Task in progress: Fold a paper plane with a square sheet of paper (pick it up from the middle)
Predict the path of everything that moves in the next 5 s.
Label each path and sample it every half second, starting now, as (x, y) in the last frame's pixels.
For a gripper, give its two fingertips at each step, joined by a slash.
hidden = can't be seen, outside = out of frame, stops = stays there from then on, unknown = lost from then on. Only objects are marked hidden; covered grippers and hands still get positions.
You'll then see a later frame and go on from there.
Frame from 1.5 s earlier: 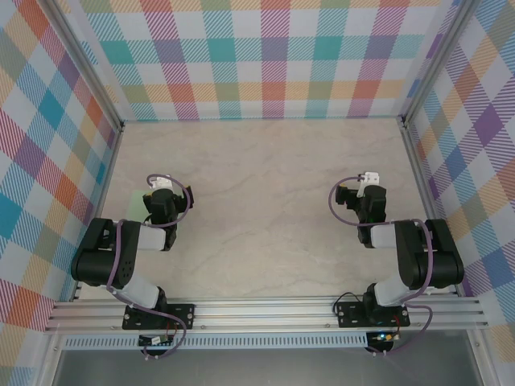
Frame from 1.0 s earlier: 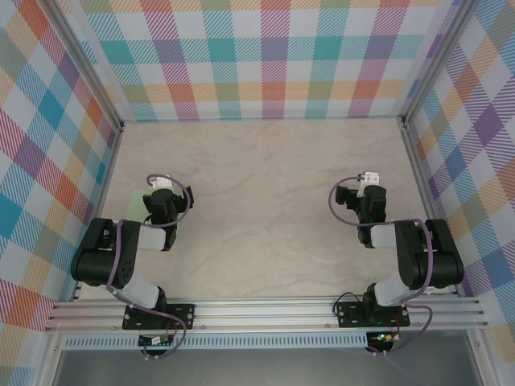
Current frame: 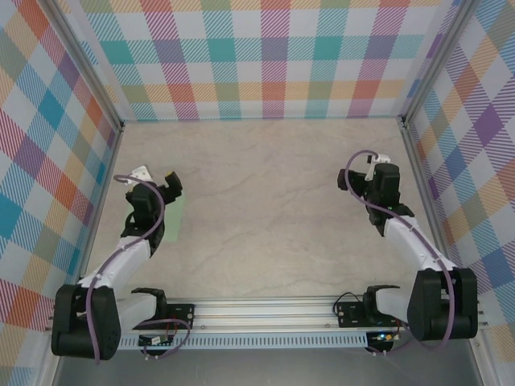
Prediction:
light green square paper: (154, 216) (155, 215) (156, 215) (157, 215) (216, 209) (219, 208) (219, 208) (230, 209) (240, 210) (240, 210) (262, 211)
robot's left gripper: (141, 186)/(169, 175) (163, 207)/(186, 192) (165, 221)/(188, 206) (176, 226)/(196, 209) (230, 222)/(251, 207) (198, 200)/(219, 182) (166, 223)/(190, 206) (165, 227)/(189, 210) (173, 225)/(197, 210) (174, 226)/(198, 211) (185, 227)/(208, 213)
robot's right gripper: (345, 172)/(372, 177) (320, 187)/(339, 196) (298, 192)/(313, 201) (297, 199)/(313, 208) (302, 204)/(320, 213) (275, 204)/(290, 211) (223, 210)/(237, 213) (228, 219)/(242, 220) (251, 215)/(266, 215) (245, 222)/(259, 222) (268, 220)/(282, 221)

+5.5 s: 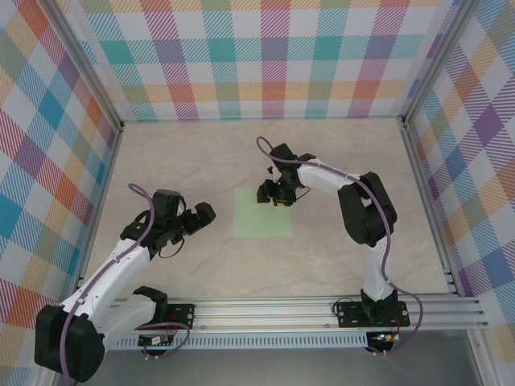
robot's right gripper: (261, 202)/(274, 204) (272, 209)/(285, 210) (267, 209)/(287, 209) (260, 213)/(280, 213) (267, 223)/(285, 218) (269, 227)/(285, 217) (263, 214)/(278, 207) (255, 216)/(271, 215) (258, 220)/(274, 218) (256, 218)/(275, 215) (255, 209)/(276, 210)

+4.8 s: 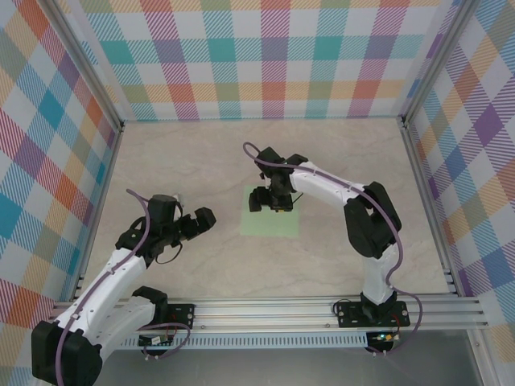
robot's right gripper: (255, 211)/(275, 211) (253, 207)/(274, 208) (251, 208)/(278, 208) (276, 211)/(305, 214) (273, 220)/(299, 225) (256, 217)/(278, 222) (245, 217)/(265, 221) (247, 223)/(266, 227) (249, 223)/(267, 227) (254, 222)/(273, 224) (261, 220)/(281, 222)

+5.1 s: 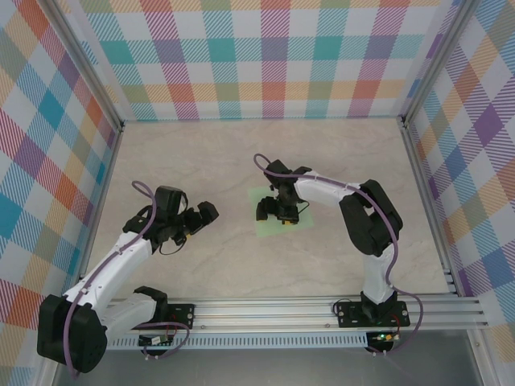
robot's right gripper: (262, 220)/(282, 222) (265, 220)/(285, 222) (260, 215)/(280, 218) (257, 215)/(276, 219) (263, 215)/(282, 218) (260, 219)/(278, 227) (263, 209)/(290, 209) (265, 219)/(292, 217) stops

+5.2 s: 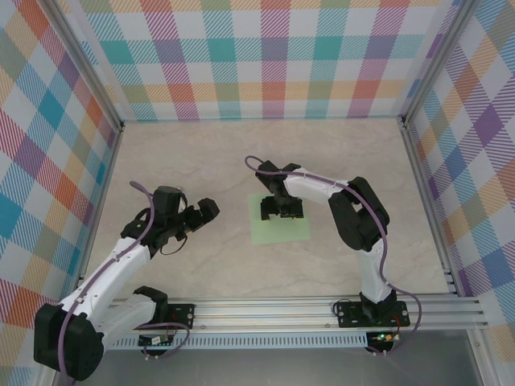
light green square paper: (278, 216) (278, 216) (278, 216) (278, 216) (278, 216) (278, 216) (279, 216) (279, 216) (279, 214) (264, 209) (262, 214)
robot's left gripper: (194, 224)/(216, 210) (194, 224)/(216, 210) (194, 224)/(216, 210) (194, 224)/(216, 210) (194, 226)/(216, 211) (194, 226)/(216, 211) (194, 225)/(216, 212) (194, 225)/(216, 212) (194, 226)/(216, 212) (195, 222)/(217, 208) (207, 221)/(229, 208)
robot's right gripper: (269, 219)/(292, 218) (268, 219)/(292, 217) (265, 218)/(291, 216) (267, 219)/(288, 217) (269, 218)/(286, 217) (266, 218)/(293, 215) (267, 221)/(292, 219) (268, 219)/(290, 217) (276, 218)/(284, 217) (260, 208)/(267, 209) (259, 219)/(267, 223)

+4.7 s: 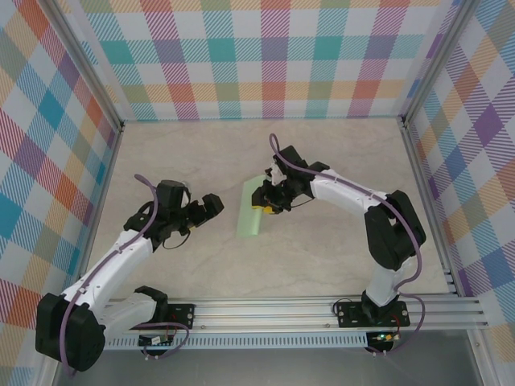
light green square paper: (254, 206) (266, 220) (272, 223) (275, 223) stops
robot's left gripper: (199, 220)/(221, 206) (213, 223)/(235, 212) (217, 227)/(240, 216) (227, 223)/(249, 215) (233, 221)/(254, 213) (235, 221)/(253, 215) stops
robot's right gripper: (252, 207)/(258, 210) (267, 221)/(276, 226) (275, 224)/(289, 230) (286, 226)/(302, 230) stops

